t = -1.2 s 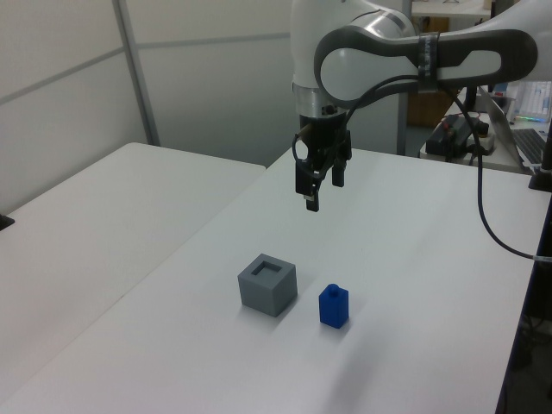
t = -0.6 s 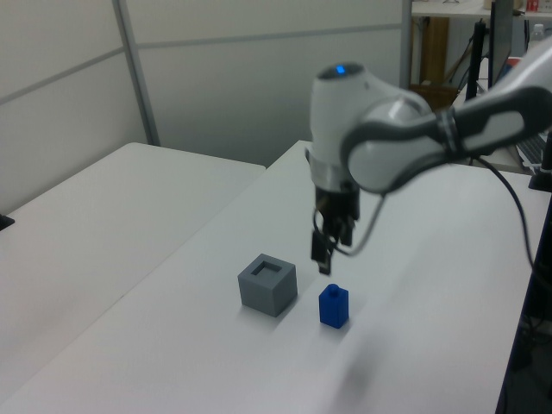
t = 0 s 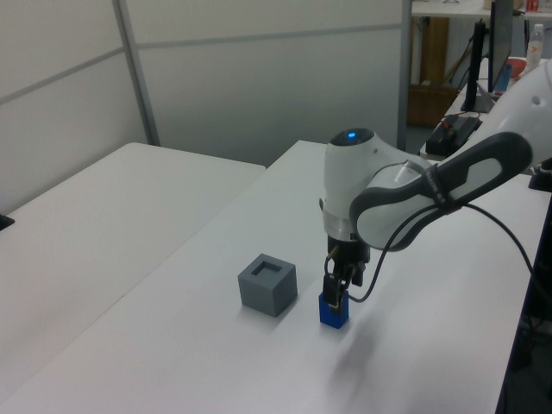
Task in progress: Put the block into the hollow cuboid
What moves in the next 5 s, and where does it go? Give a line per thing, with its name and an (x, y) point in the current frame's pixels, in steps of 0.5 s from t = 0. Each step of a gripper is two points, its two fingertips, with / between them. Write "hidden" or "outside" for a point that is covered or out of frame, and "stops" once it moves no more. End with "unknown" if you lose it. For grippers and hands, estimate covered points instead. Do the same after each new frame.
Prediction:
blue block: (334, 306) (334, 306) (328, 293) (295, 244) (270, 242) (268, 253) (272, 256) (271, 255) stops
gripper: (355, 285)/(335, 311) (347, 292)/(331, 311) (340, 288)/(329, 301) (307, 227)/(295, 239) (272, 229)/(259, 240) (280, 242)/(267, 253) stops

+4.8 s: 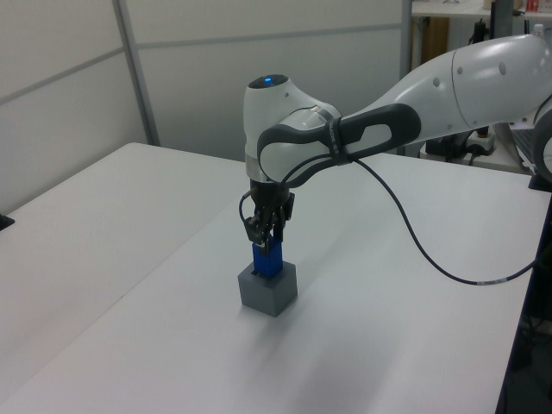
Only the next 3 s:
gripper: (276, 242)/(263, 253) (276, 242)/(262, 254) (278, 252)/(263, 265) (292, 213)/(265, 233) (323, 182)/(296, 203) (325, 183)/(298, 204) unknown

